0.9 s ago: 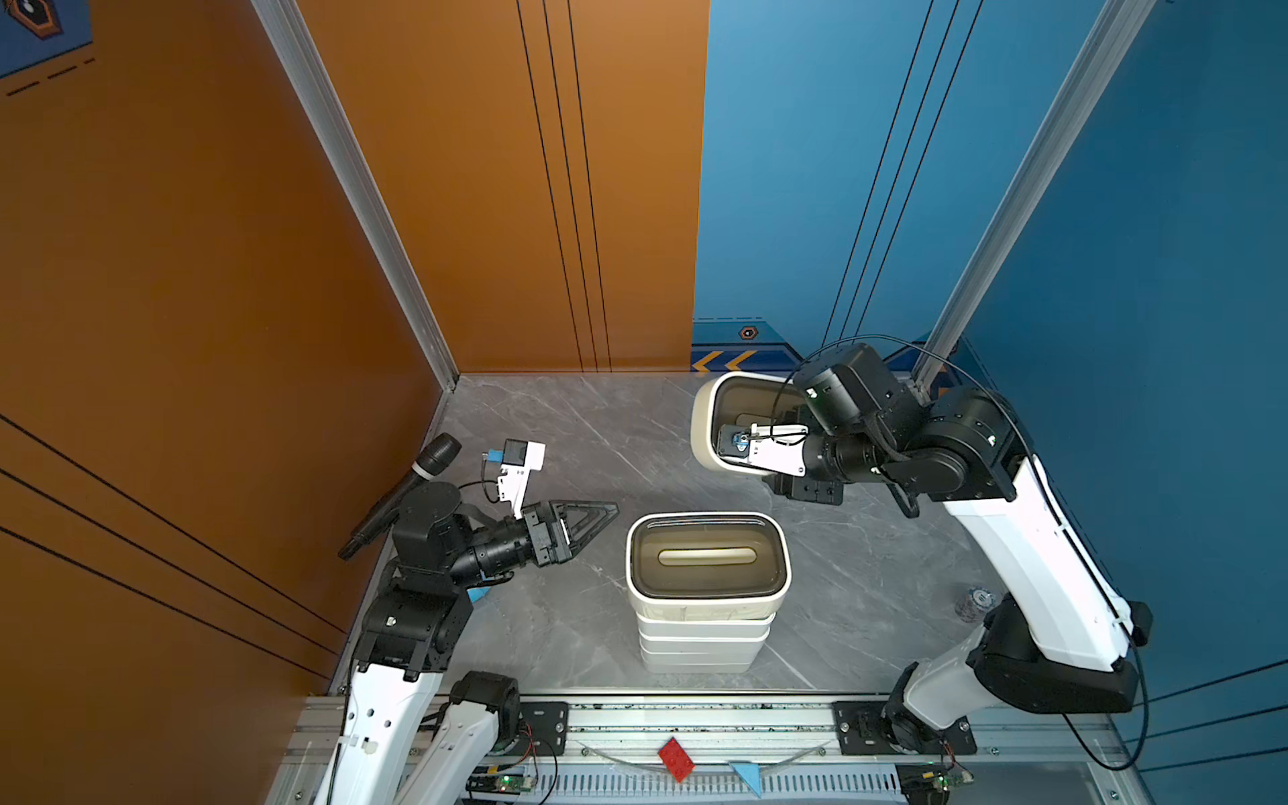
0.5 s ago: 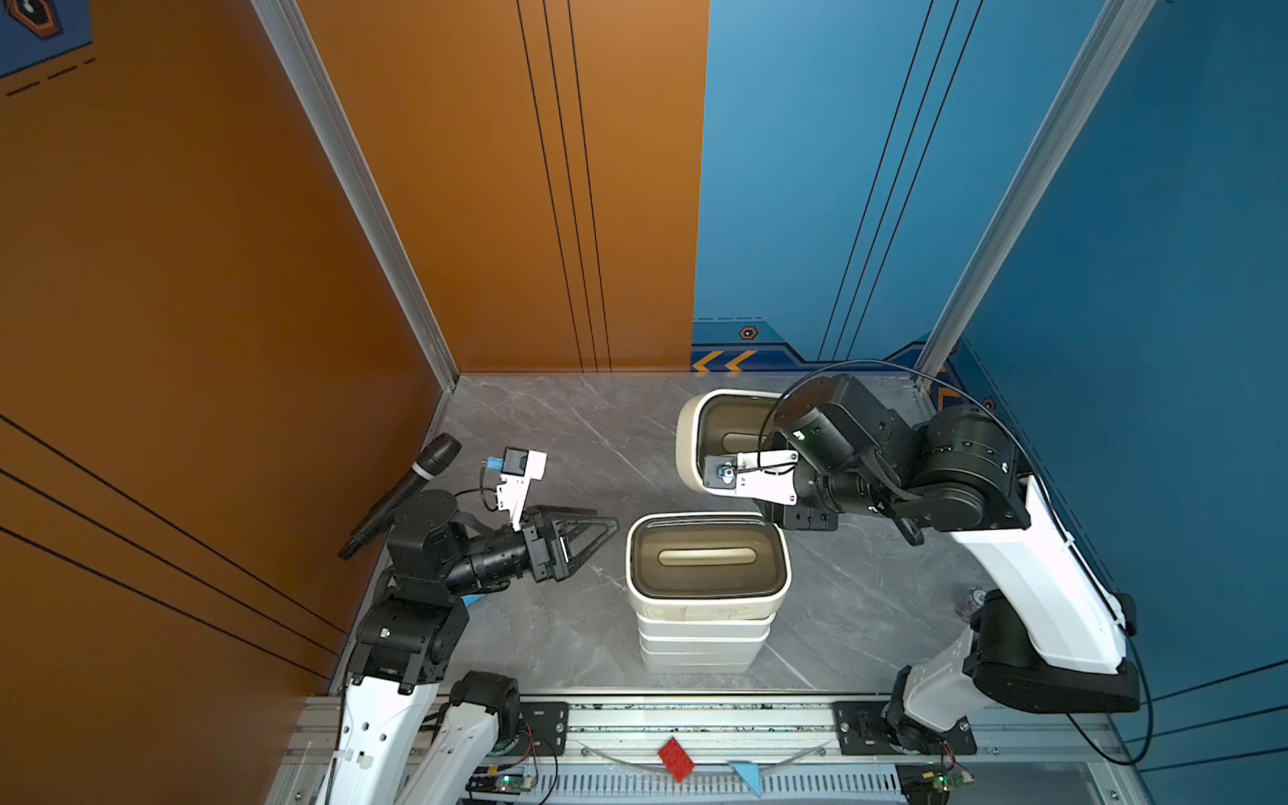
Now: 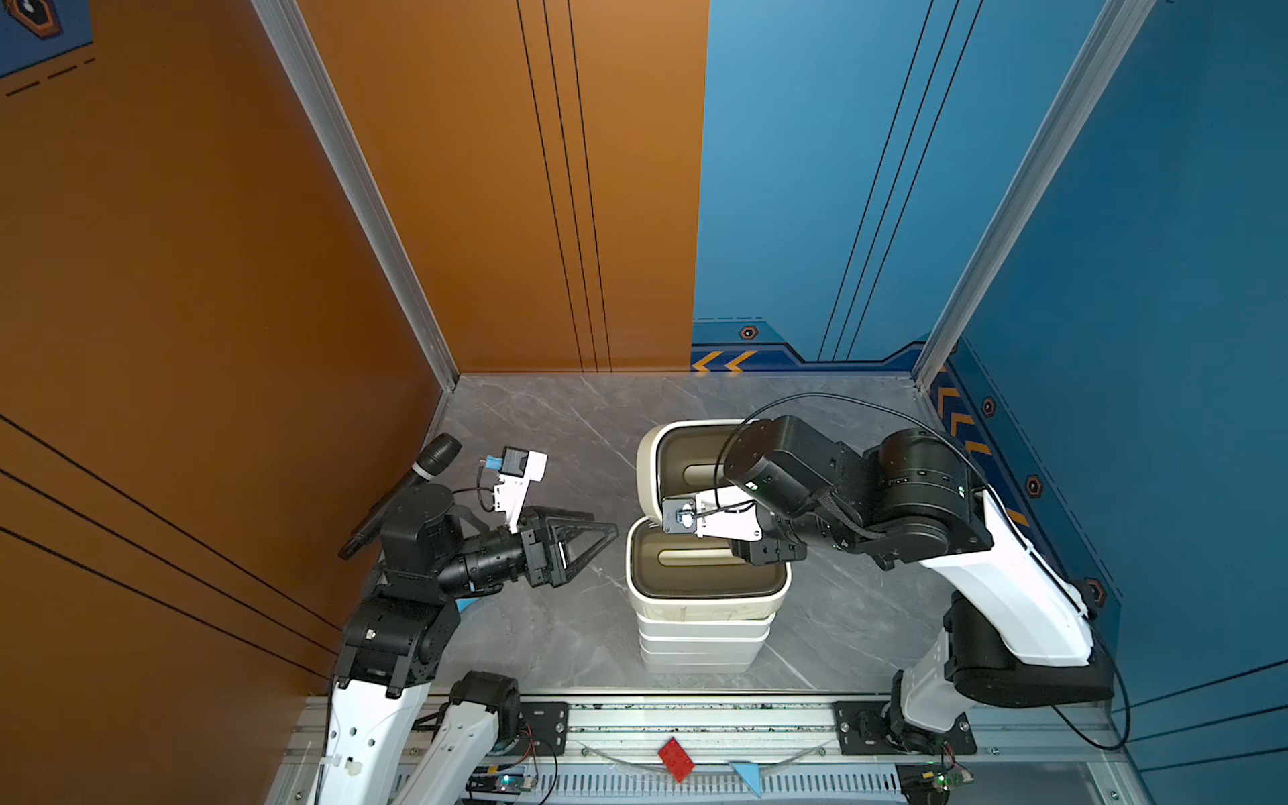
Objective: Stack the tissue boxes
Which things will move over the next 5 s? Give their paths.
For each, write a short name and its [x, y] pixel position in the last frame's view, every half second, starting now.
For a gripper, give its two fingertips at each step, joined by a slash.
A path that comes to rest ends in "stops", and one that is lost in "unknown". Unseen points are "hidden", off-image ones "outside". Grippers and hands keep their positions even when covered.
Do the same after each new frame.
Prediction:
white tissue box with brown lid: [722, 477] [704, 485] [722, 502] [739, 520] [733, 530] [724, 537] [718, 541] stops
robot's left gripper: [595, 518]/[616, 529] [594, 519]/[614, 536] [598, 513]/[614, 531] [602, 511]/[616, 531] [604, 513]/[619, 536] [605, 514]/[620, 539] [606, 522]/[620, 546] [606, 523]/[620, 546] [605, 524]/[619, 548] stops
robot's right gripper: [727, 526]/[725, 483] [703, 539]/[706, 495] [707, 561]/[710, 515] [743, 578]/[746, 531] [738, 588]/[739, 541] [720, 595]/[718, 550] [715, 595]/[712, 550] stops

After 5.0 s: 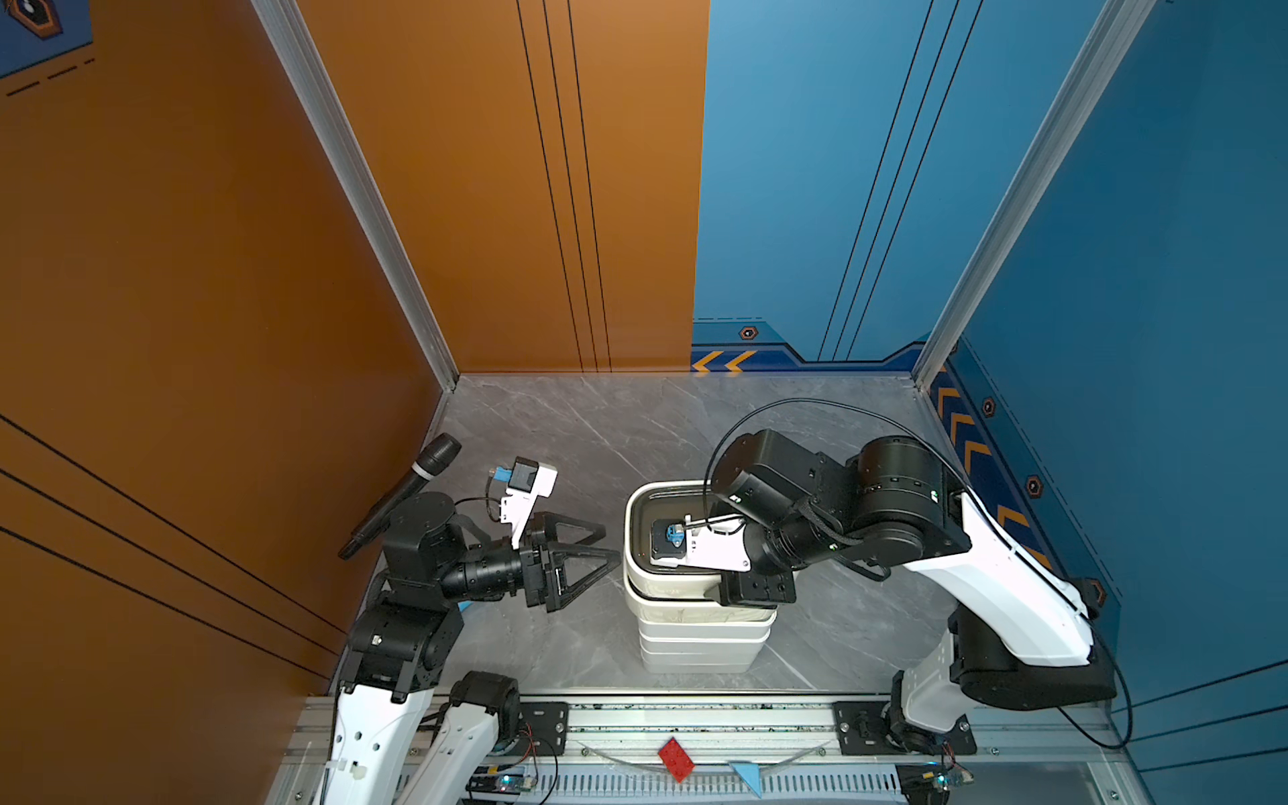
robot's left gripper: [606, 531]/[619, 556] [606, 532]/[620, 557] [606, 533]/[619, 558] [606, 533]/[619, 559] [608, 535]/[618, 564] [607, 532]/[617, 564] [608, 530]/[617, 564] [605, 516]/[613, 555] [562, 379]/[590, 389] [514, 452]/[564, 437] [504, 497]/[554, 494]
robot's right gripper: [710, 596]/[706, 543] [708, 593]/[704, 544] [706, 596]/[702, 547] [706, 598]/[702, 544] [707, 596]/[705, 533] [707, 595]/[705, 530] [707, 602]/[705, 522] [710, 601]/[708, 515] [722, 381]/[774, 337] [881, 416]/[930, 437] [838, 469]/[889, 475]

